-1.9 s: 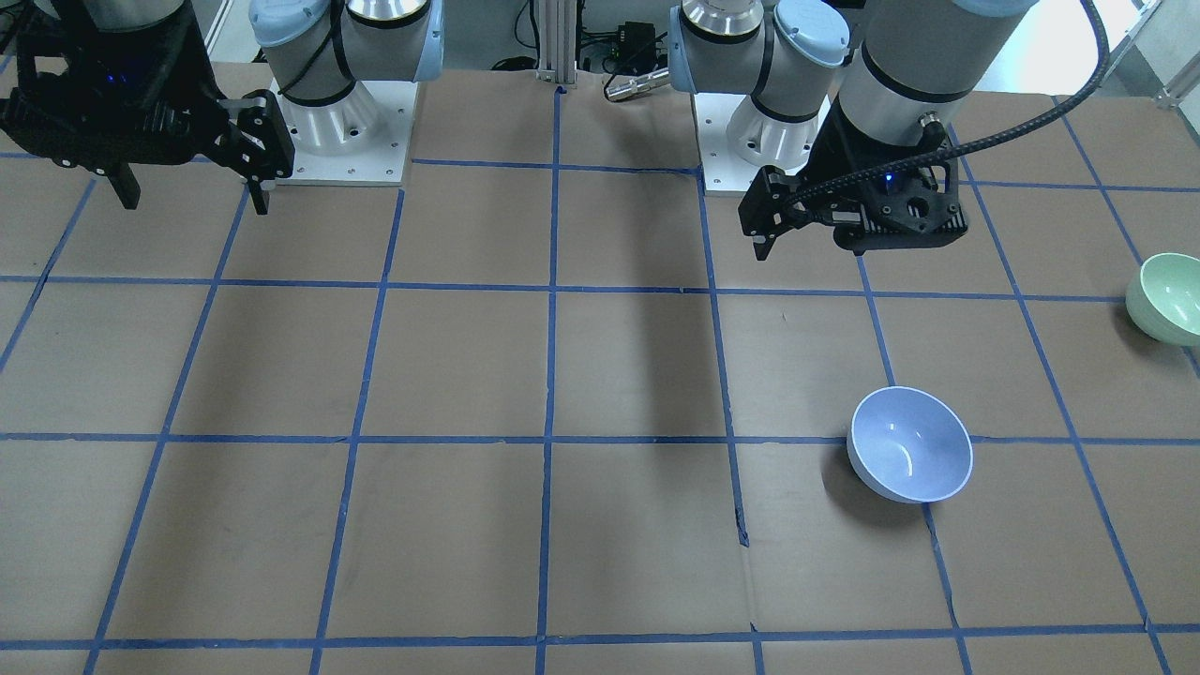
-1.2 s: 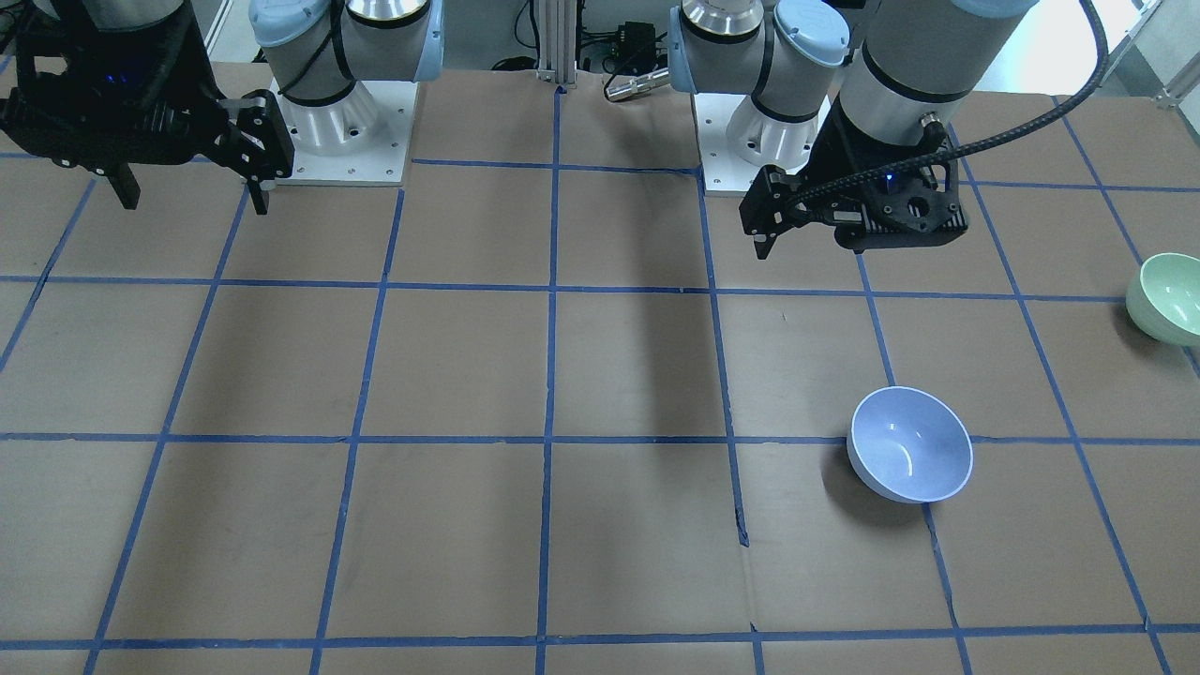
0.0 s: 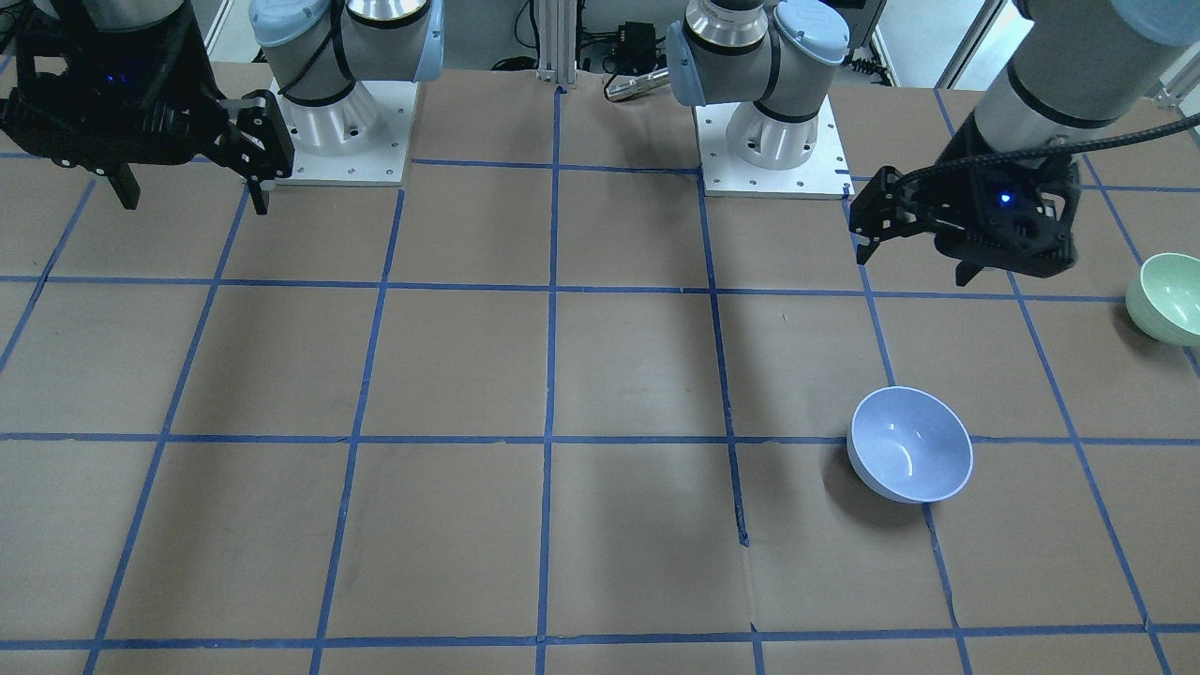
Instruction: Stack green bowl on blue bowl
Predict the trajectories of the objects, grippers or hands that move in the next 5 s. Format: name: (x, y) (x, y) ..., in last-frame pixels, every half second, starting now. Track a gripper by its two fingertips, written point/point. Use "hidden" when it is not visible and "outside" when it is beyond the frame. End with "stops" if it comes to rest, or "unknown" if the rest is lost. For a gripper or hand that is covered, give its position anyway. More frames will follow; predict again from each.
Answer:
robot's left gripper: (950, 279)/(861, 260) (1054, 295)/(966, 265) (1125, 301)/(1037, 273) (1152, 294)/(1068, 268) (1180, 293)/(1104, 254) outside/(1143, 238) outside/(1172, 221) outside/(1187, 234) outside/(1184, 254) outside/(1165, 258) (1188, 308)/(1150, 261)

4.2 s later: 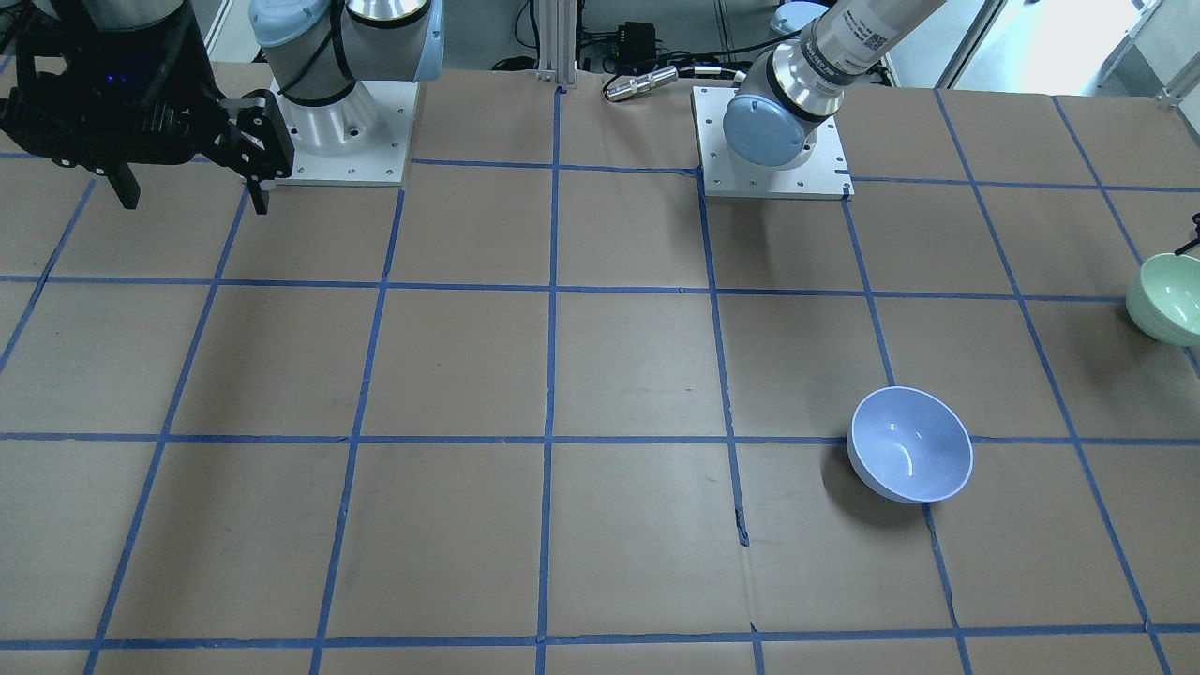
green bowl: (1172, 300) (1172, 300) (1172, 300) (1172, 300) (1172, 300) (1175, 306) (1178, 314) (1181, 321) (1182, 321) (1184, 323) (1188, 337)
robot's left gripper: outside/(1179, 255) (1198, 311)/(1159, 261) (1186, 307)/(1148, 260) (1175, 302)/(1138, 255) (1169, 302)/(1132, 256) (1172, 307)/(1136, 263) (1156, 299)/(1141, 280) (1151, 291)/(1148, 287) (1152, 289)/(1148, 285) stops

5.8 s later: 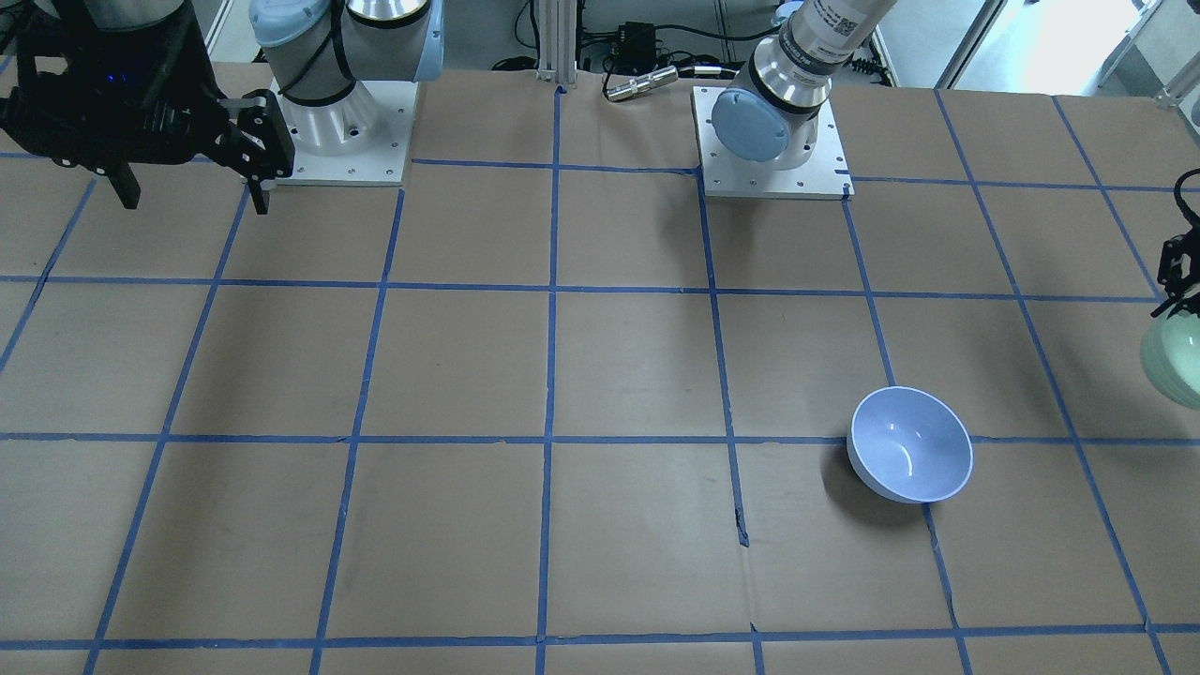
green bowl: (1194, 360) (1133, 396) (1072, 433) (1012, 469) (955, 453) (936, 450) (925, 449) (920, 445) stops
robot's left gripper: (1158, 319)/(1155, 316) (1124, 368)/(1120, 365) (1041, 402)/(1036, 399) (941, 424)/(937, 421) (891, 410)/(887, 407) (877, 403)/(873, 400) (880, 406)/(875, 402) (922, 416)/(859, 377) (957, 385)/(876, 359) (901, 330)/(817, 326) (850, 281)/(765, 277)

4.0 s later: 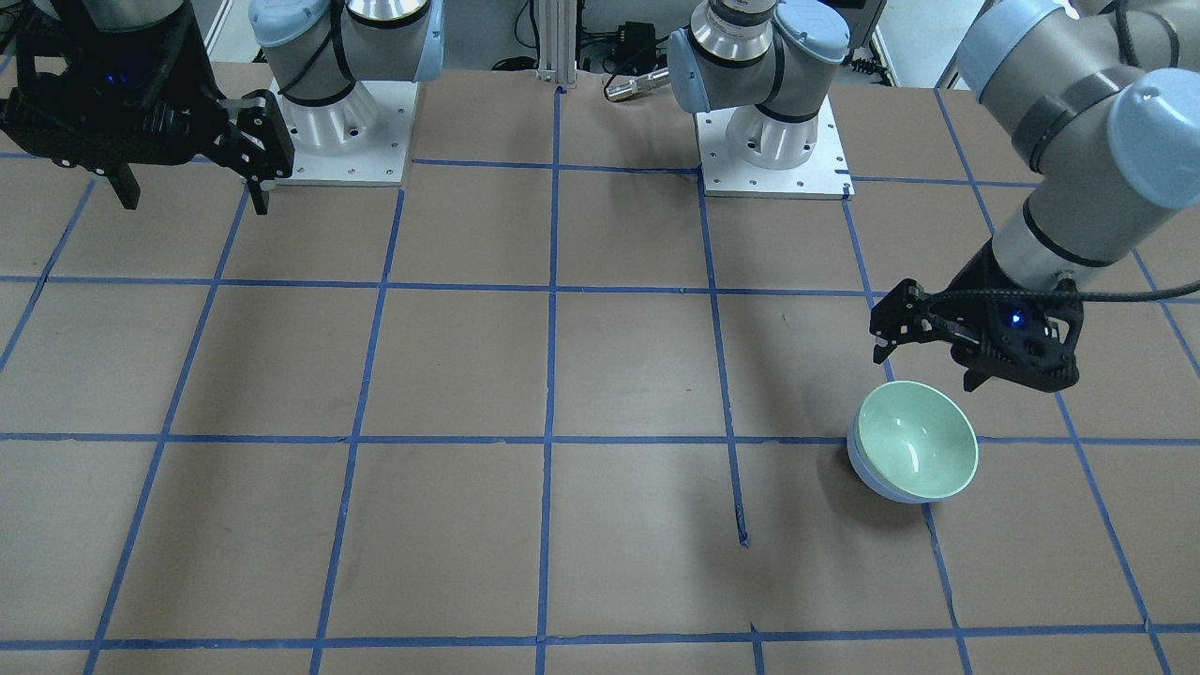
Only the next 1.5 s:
robot's left gripper: (957, 384)/(875, 358) (898, 329)/(814, 325) (850, 280)/(765, 277) (849, 267)/(764, 264)

